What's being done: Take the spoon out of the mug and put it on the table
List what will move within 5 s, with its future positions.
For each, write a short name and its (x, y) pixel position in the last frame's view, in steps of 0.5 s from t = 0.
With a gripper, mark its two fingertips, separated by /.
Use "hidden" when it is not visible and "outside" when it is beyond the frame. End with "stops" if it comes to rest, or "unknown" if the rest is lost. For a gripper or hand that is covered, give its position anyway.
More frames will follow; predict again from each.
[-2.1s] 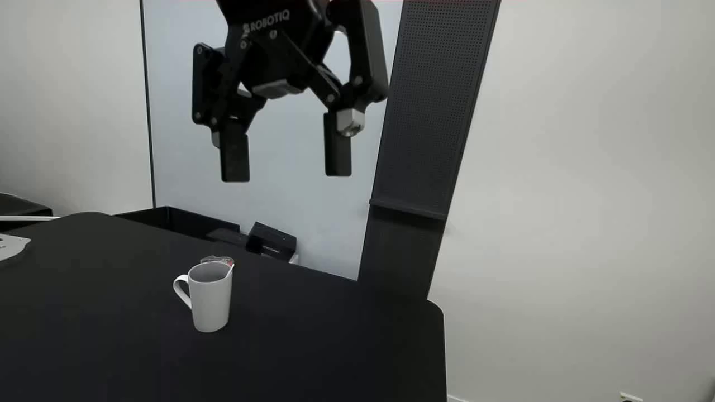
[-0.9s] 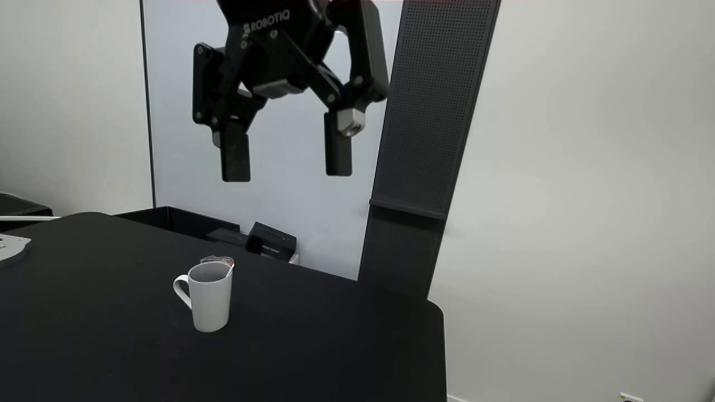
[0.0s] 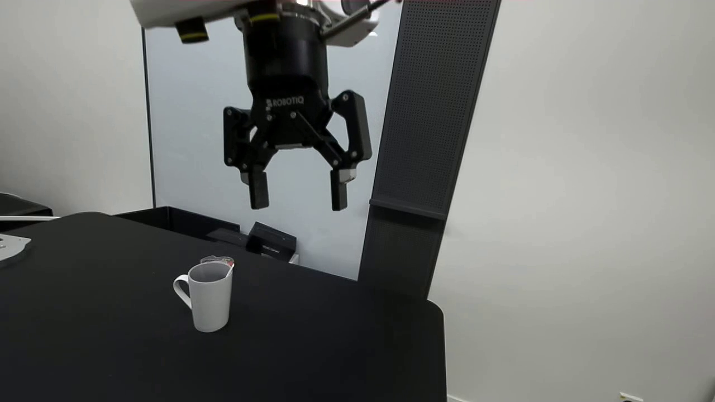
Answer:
gripper: (339, 207)/(265, 206) (333, 224)/(274, 215) (302, 235)/(253, 220) (276, 239)/(231, 225) (269, 235)/(225, 222) (266, 238)/(222, 225) (266, 238)/(223, 224) (266, 240)/(222, 228) (264, 244)/(222, 235) (259, 253)/(217, 243) (256, 258)/(215, 248)

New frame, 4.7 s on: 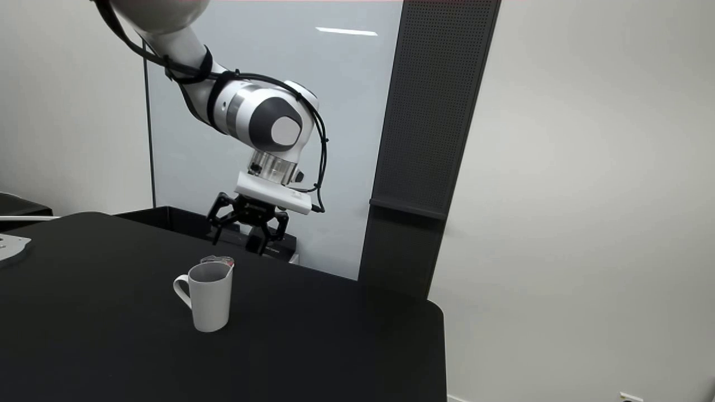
white plastic spoon: (217, 296) (217, 296) (217, 296) (217, 296) (217, 295) (217, 294) (217, 290) (221, 270) (226, 240) (237, 231) (246, 240)
gripper: (259, 255)/(217, 245) (254, 259)/(213, 249) (252, 263)/(211, 253) (251, 267)/(210, 257) (241, 270)/(216, 264) (231, 269)/(228, 268) (234, 263)/(233, 262) (235, 245)/(234, 244) (236, 211)/(235, 211) (242, 195)/(241, 195) (261, 207)/(260, 207)

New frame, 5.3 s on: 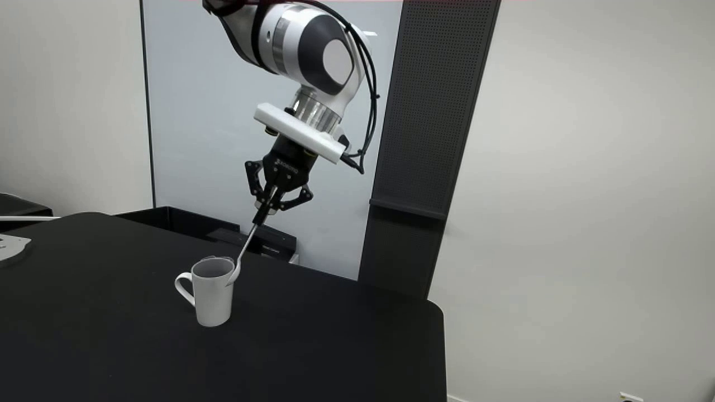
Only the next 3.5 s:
white plastic spoon: (242, 254) (236, 293) (235, 315) (231, 334) (227, 356) (233, 362) (241, 379) (242, 381)
gripper: (259, 225)/(258, 224) (258, 269)/(257, 268) (258, 295)/(257, 295) (258, 319)/(257, 318) (257, 344)/(256, 343) (265, 350)/(256, 341) (302, 338)/(275, 315) (317, 314)/(288, 285)

